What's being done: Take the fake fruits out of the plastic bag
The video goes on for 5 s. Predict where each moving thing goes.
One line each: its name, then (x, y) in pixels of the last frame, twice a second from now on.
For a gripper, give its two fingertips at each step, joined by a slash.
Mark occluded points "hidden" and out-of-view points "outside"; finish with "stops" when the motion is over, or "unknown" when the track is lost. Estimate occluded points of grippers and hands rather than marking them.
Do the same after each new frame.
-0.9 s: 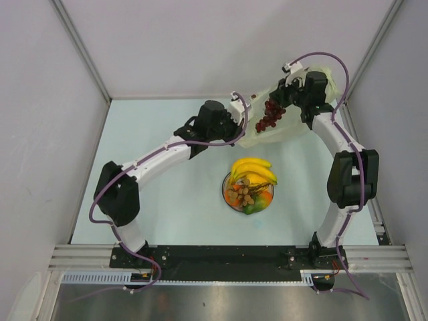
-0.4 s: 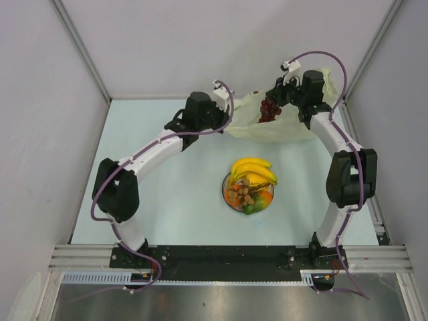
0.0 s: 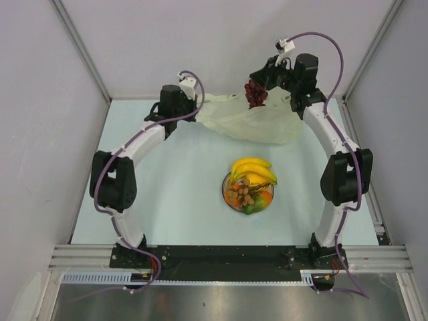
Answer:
pale green plastic bag: (253, 118) (210, 117) (196, 119) (208, 129) (215, 128) (205, 127) (178, 126) (162, 126) stops
bunch of dark red grapes: (255, 94) (245, 100) (248, 118) (238, 118) (214, 106) (202, 101) (211, 106) (238, 136) (237, 153) (236, 161) (241, 168)
robot's left gripper: (198, 110)/(198, 110) (154, 111)/(154, 111) (134, 112)/(137, 112) (151, 116)/(151, 116) (169, 109)/(169, 109) (163, 106)/(163, 106) (110, 97)/(110, 97) (99, 97)/(121, 92) (105, 105)/(126, 100) (108, 109)/(128, 104) (109, 109)/(129, 105)
robot's right gripper: (251, 75)/(251, 75) (245, 81)/(245, 81) (254, 110)/(254, 109) (238, 90)/(238, 89) (199, 95)/(199, 95) (189, 71)/(189, 71) (197, 67)/(197, 67) (223, 107)/(224, 107) (227, 128)/(228, 128) (228, 142)/(228, 142) (234, 150)/(234, 150)

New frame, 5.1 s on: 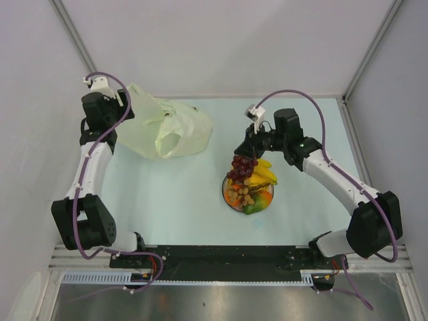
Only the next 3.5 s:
bunch of dark red grapes: (242, 169) (244, 174) (245, 177) (247, 180) (251, 181) (255, 182) (257, 183) (258, 183)
robot's left gripper: (109, 109)/(129, 105) (110, 109)/(129, 105) (111, 111)/(130, 106) (115, 111)/(134, 108) (120, 114)/(139, 111) (121, 115)/(140, 112) (118, 94)/(142, 94) (109, 76)/(136, 79)
robot's right gripper: (235, 152)/(235, 151) (237, 160)/(238, 159) (239, 164)/(243, 160) (245, 173)/(252, 164) (252, 179)/(260, 170) (253, 179)/(266, 169) (276, 132)/(295, 129) (307, 130)/(331, 133)

